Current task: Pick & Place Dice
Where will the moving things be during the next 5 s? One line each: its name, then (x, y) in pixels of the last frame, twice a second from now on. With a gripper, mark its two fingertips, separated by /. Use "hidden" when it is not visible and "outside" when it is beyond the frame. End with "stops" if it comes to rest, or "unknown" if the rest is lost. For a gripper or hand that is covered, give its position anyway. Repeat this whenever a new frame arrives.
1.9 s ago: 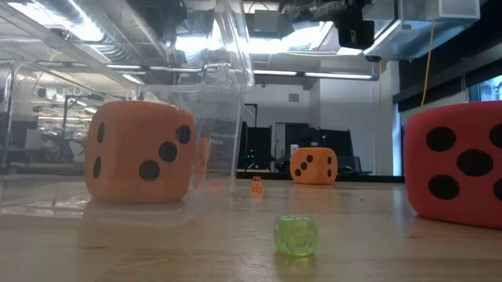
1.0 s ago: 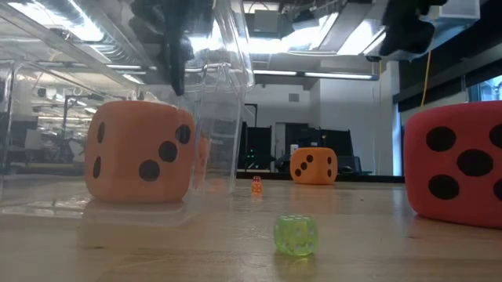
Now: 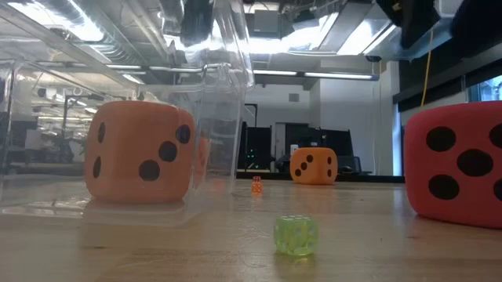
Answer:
large red foam die: (469, 164) (469, 164) (469, 164) (469, 164) (469, 164) (463, 162) (456, 159) (450, 156) (448, 153) (443, 148) (420, 68)
robot's left gripper: (244, 40)/(252, 8) (243, 12)/outside (244, 17)/outside (245, 19)/outside (245, 20)/outside (245, 21)/outside (245, 21)/outside (245, 21)/outside (244, 17)/outside (244, 18)/outside (249, 9)/outside
robot's right gripper: (459, 35)/(407, 48) (491, 69)/(408, 88) outside/(431, 92) outside/(432, 90) outside/(450, 39) outside/(481, 96) outside/(435, 137) outside/(432, 148) outside/(444, 153) outside/(447, 129) (473, 23)/(448, 47)

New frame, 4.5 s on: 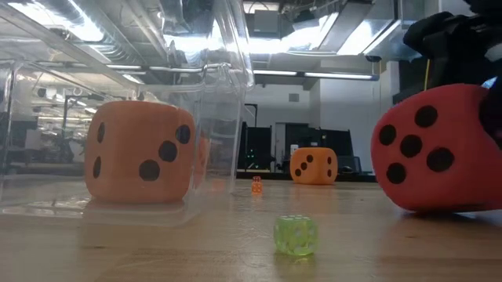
large red foam die: (443, 148) (420, 68) (402, 3) hidden hidden hidden hidden hidden hidden hidden hidden
robot's left gripper: (244, 18)/outside (249, 9)/outside outside outside outside outside outside outside outside outside outside
robot's right gripper: outside/(447, 129) (473, 23)/(448, 47) outside outside outside outside outside outside outside outside outside

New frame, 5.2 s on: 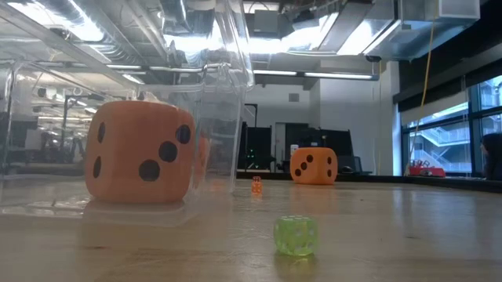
large red foam die: hidden (177, 9) (164, 45) (171, 80) (173, 90) (174, 95) stops
robot's left gripper: outside outside (178, 14)/(178, 14) (193, 59)/(193, 59) (197, 68)/(197, 68) (197, 80)/(197, 80) (201, 73)/(204, 69) (219, 5)/outside outside outside outside
robot's right gripper: outside outside/(395, 4) outside/(396, 19) (381, 9)/(390, 39) (391, 6)/(398, 38) (393, 5)/(400, 38) (394, 5)/(400, 38) (404, 2)/(407, 36) (469, 51)/(459, 76) outside outside

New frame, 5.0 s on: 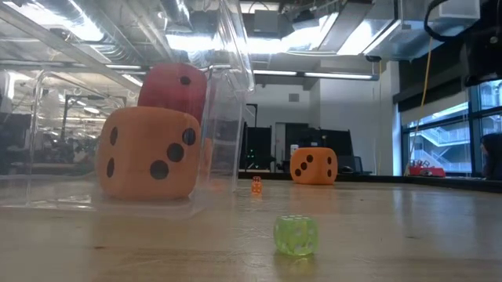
robot's right gripper: outside outside outside outside outside outside (437, 9)/(434, 20) outside outside outside outside

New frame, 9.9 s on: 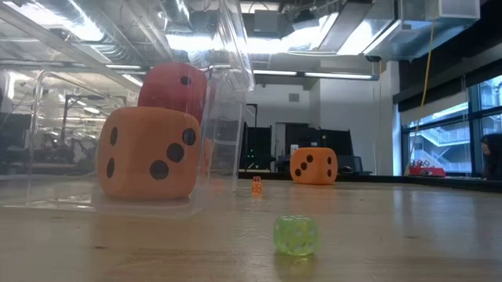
small translucent die: hidden hidden (127, 38) (124, 39) (121, 40) (161, 108) (199, 177) (206, 192) stops
robot's left gripper: outside outside (144, 42)/(144, 40) (138, 60)/(138, 58) (134, 58)/(133, 56) (146, 61)/(147, 38) (207, 19)/outside outside outside outside outside
robot's right gripper: outside outside outside/(379, 16) outside/(391, 19) outside/(394, 16) outside/(392, 14) outside/(394, 8) outside/(395, 7) outside/(400, 5) outside outside

